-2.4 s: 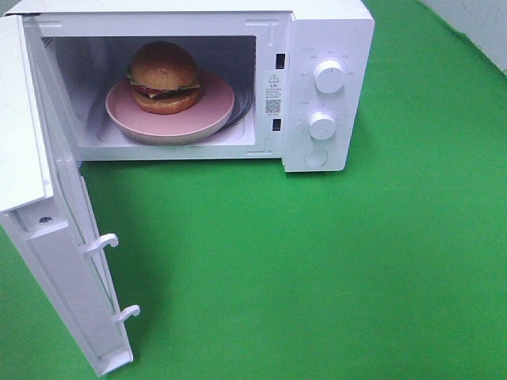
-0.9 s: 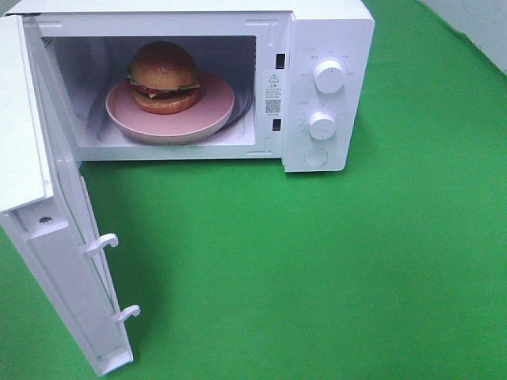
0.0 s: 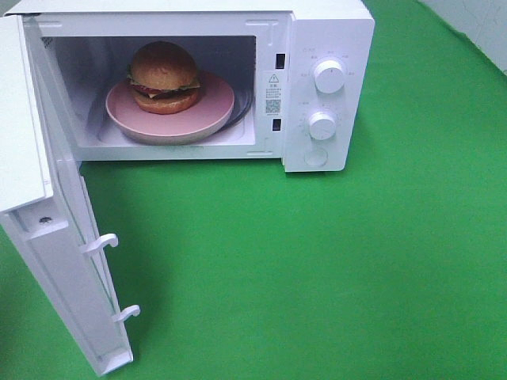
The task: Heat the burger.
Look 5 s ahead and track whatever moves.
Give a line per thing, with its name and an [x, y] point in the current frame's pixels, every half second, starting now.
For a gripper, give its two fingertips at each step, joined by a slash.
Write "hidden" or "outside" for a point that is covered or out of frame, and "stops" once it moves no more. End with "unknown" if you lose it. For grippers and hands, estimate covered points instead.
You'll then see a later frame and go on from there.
white microwave door: [54, 190] [54, 190] [54, 190] [57, 189] [92, 174] [140, 142] [153, 114] [157, 103] [157, 98] stops
left gripper: outside outside outside outside [58, 166]/[62, 171] [116, 150]/[120, 156] [165, 126]/[170, 130] [195, 100]/[200, 104] [226, 98]/[231, 101] [243, 99]/[249, 103] [238, 100]/[244, 104]

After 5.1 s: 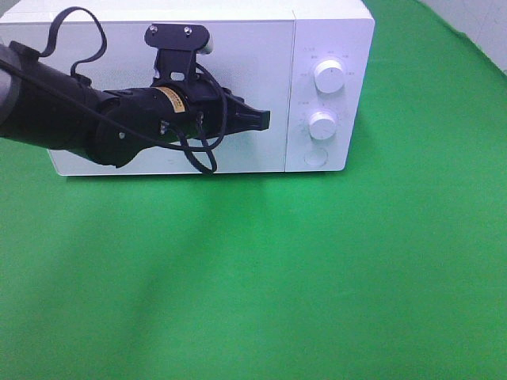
left gripper: [236, 101]/[242, 104] [268, 157]/[277, 161] [235, 203]/[246, 209] [143, 194]/[150, 199] [29, 159]/[36, 156] outside outside outside outside outside outside

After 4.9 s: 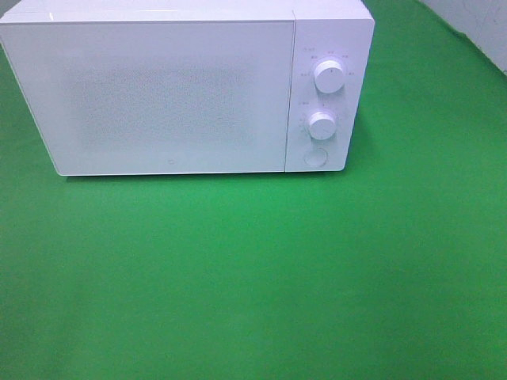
right gripper: outside outside outside outside outside outside [430, 113]/[502, 109] [392, 127]/[464, 126] [341, 126]/[412, 127] [309, 125]/[378, 125] [295, 126]/[363, 125]

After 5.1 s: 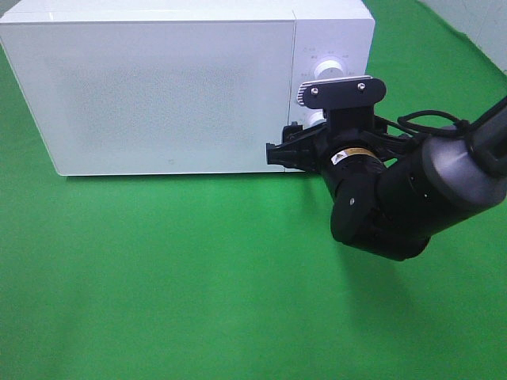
right gripper: [293, 126]/[360, 125] [295, 124]/[360, 124] [292, 122]/[356, 122] [295, 126]/[353, 127] [307, 125]/[335, 126] [307, 125]/[335, 126] [310, 119]/[334, 133] [315, 116]/[328, 136] [320, 113]/[322, 138] stops

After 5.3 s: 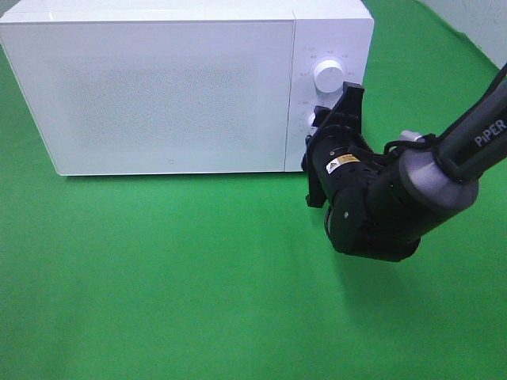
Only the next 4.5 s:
right gripper: [322, 112]/[320, 139] [319, 114]/[319, 148] [318, 119]/[322, 161] [311, 131]/[327, 177] [304, 144]/[318, 174] [317, 218]/[344, 208] outside outside outside outside

